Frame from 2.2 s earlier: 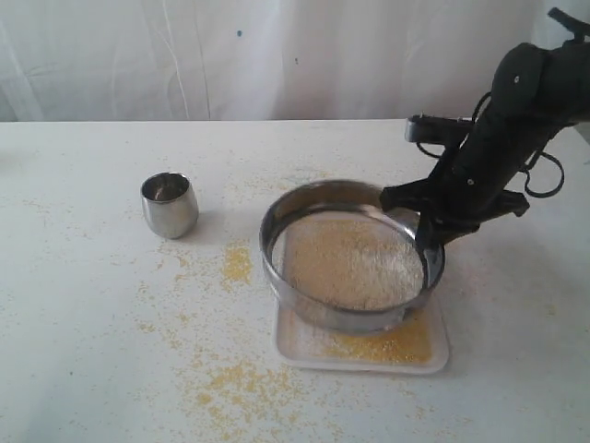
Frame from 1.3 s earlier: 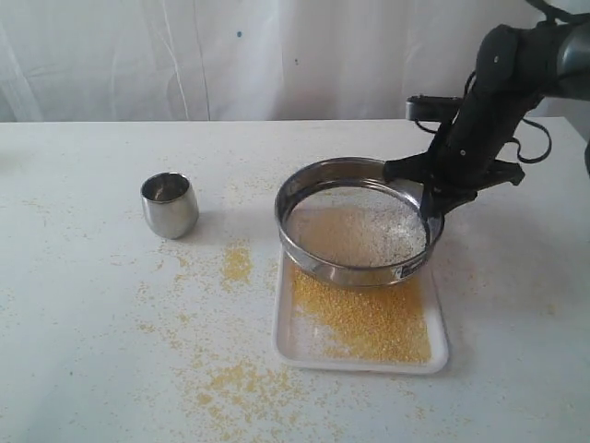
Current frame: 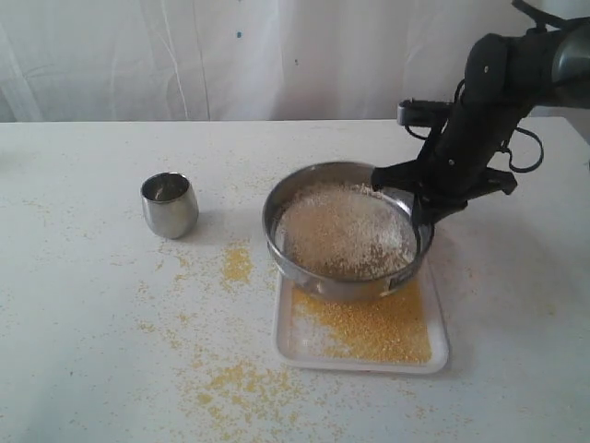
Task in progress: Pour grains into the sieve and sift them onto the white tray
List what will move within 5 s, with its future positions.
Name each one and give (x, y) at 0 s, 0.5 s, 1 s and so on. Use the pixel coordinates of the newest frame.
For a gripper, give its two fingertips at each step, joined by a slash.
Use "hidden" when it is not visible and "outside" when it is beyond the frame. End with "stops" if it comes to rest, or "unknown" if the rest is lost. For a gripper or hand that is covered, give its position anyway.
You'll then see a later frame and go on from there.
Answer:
round metal sieve: (348, 232) (346, 243) (338, 235) (336, 203) (336, 165) (350, 196) (365, 236) (357, 220) (352, 233) (347, 242) (347, 237)
robot's right gripper: (414, 226)/(418, 226) (416, 236)/(420, 236) (400, 196)/(403, 195) (406, 190)/(409, 189) (408, 147)/(411, 146) (437, 150)/(440, 150) (425, 188)/(428, 188) (431, 230)/(434, 230) (418, 228)/(421, 228) (413, 238)/(416, 238) (409, 238)/(412, 238)

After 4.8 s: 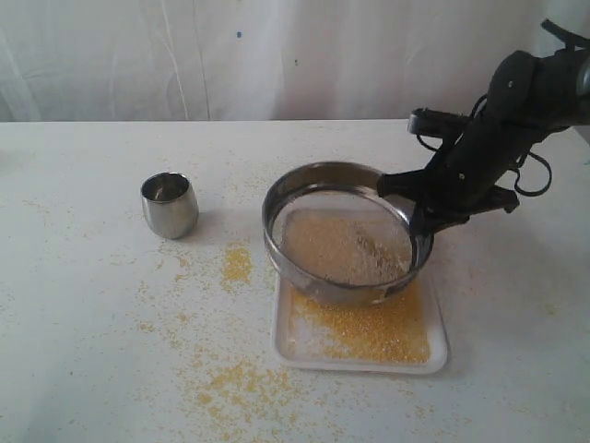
round metal sieve: (348, 234) (346, 241) (346, 246) (348, 245) (352, 260) (353, 261) (354, 262) (357, 264) (360, 269) stops
robot's right gripper: (412, 235)/(415, 235) (410, 252)/(413, 252) (412, 242)/(415, 242) (414, 244)/(417, 244) (419, 234)/(422, 233) (420, 224)/(423, 224) (417, 237)/(420, 237) (423, 256)/(426, 256) (409, 249)/(442, 247) (446, 94)/(457, 93) outside

